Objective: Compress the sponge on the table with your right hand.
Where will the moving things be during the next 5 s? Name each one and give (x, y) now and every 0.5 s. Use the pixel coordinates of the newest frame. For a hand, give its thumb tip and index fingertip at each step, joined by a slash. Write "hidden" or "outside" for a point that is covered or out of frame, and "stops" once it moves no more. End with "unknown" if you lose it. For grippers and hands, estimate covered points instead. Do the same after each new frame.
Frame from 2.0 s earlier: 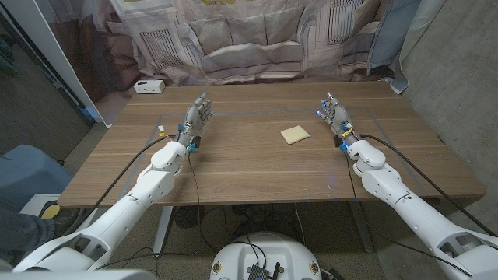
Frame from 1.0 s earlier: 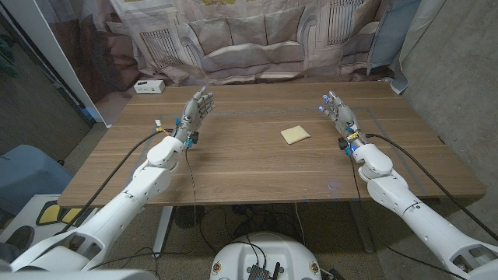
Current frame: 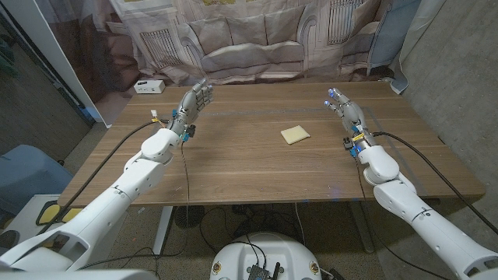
right robot hand: (334, 89)/(330, 91) (326, 92)/(327, 91) (321, 95)/(325, 89) (317, 96)/(325, 89) (314, 99)/(325, 88) (307, 103)/(322, 88) (303, 103)/(321, 88) (299, 105)/(316, 89) (296, 106)/(312, 90) (293, 108)/(308, 92) (289, 111)/(305, 94)

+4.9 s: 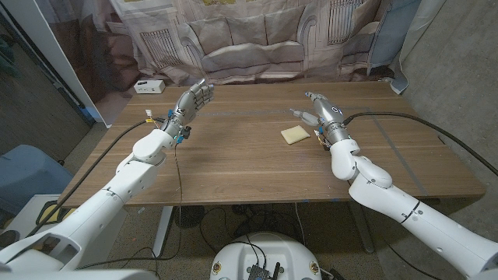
right robot hand: (289, 110)/(306, 93) (286, 113)/(303, 96) (285, 117)/(300, 100) (285, 120)/(300, 104) (285, 123)/(299, 107) (284, 126)/(299, 111) (284, 128)/(299, 114) (283, 131)/(300, 116) (282, 133)/(300, 118) (283, 135)/(299, 121) (284, 136)/(298, 123)

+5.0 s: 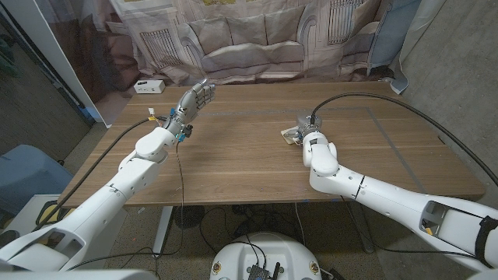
pale yellow sponge: (295, 135) (295, 134) (296, 133) (296, 132) (296, 131) (298, 131) (299, 128) (302, 123) (305, 115) (308, 109) (308, 105)
right robot hand: (284, 136)/(298, 123) (285, 139)/(298, 125) (286, 140)/(297, 126) (286, 139)/(298, 127) (289, 137)/(299, 126) (292, 136)/(301, 125) (294, 133)/(302, 122) (297, 128)/(305, 117) (299, 119)/(309, 109) (300, 112)/(311, 103) (300, 108)/(312, 100)

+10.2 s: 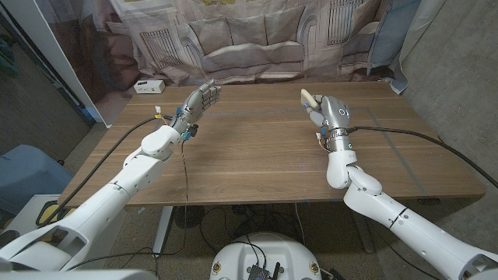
pale yellow sponge: (311, 100) (311, 100) (310, 101) (309, 103) (308, 104) (307, 104) (306, 105) (305, 107) (303, 108) (301, 112) (299, 116)
right robot hand: (305, 104)/(314, 96) (305, 104)/(314, 96) (304, 104)/(314, 96) (303, 106)/(312, 98) (303, 106)/(311, 99) (302, 107)/(310, 99) (301, 108)/(309, 100) (300, 109)/(308, 101) (300, 113)/(306, 103) (299, 117)/(303, 106) (298, 120)/(301, 110)

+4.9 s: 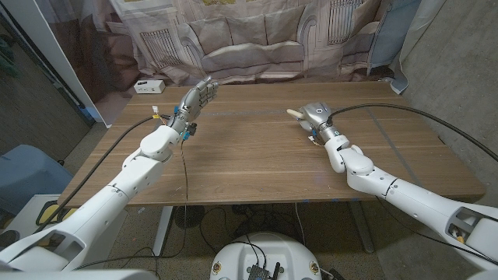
pale yellow sponge: (299, 115) (298, 119) (298, 121) (296, 124) stops
right robot hand: (298, 120)/(301, 109) (298, 123)/(300, 112) (297, 126)/(300, 115) (297, 128)/(300, 117) (296, 132)/(299, 117) (295, 133)/(299, 116) (294, 130)/(300, 115) (292, 126)/(301, 113) (294, 118)/(303, 109) (296, 112)/(306, 102) (298, 106)/(308, 96)

